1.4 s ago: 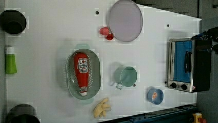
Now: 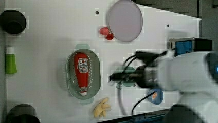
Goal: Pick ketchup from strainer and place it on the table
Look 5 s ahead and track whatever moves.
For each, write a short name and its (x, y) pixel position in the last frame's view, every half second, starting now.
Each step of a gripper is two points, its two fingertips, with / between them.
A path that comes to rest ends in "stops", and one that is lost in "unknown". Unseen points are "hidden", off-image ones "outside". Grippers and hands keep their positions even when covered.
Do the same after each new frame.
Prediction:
red ketchup bottle: (81, 73) (81, 73) (81, 73) (81, 73) (81, 73) (87, 74) (106, 63) (132, 51) (162, 42) (166, 50) (152, 60)
black robot gripper: (110, 78)/(124, 80) (84, 87)/(99, 87) (77, 81)/(91, 82) (74, 75)/(89, 76) (76, 73)/(86, 74) (81, 75)/(92, 76) (99, 64)/(111, 65) (125, 50)/(137, 52) (156, 39)/(166, 43) (161, 47)/(171, 50) (148, 57)/(158, 59)

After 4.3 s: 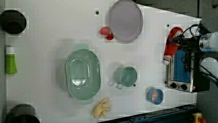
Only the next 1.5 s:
red ketchup bottle: (173, 45) (155, 59) (147, 63) (141, 66)
black robot gripper: (167, 41)/(177, 46) (150, 56)/(160, 58) (145, 58)/(155, 62) (141, 60)/(152, 65)

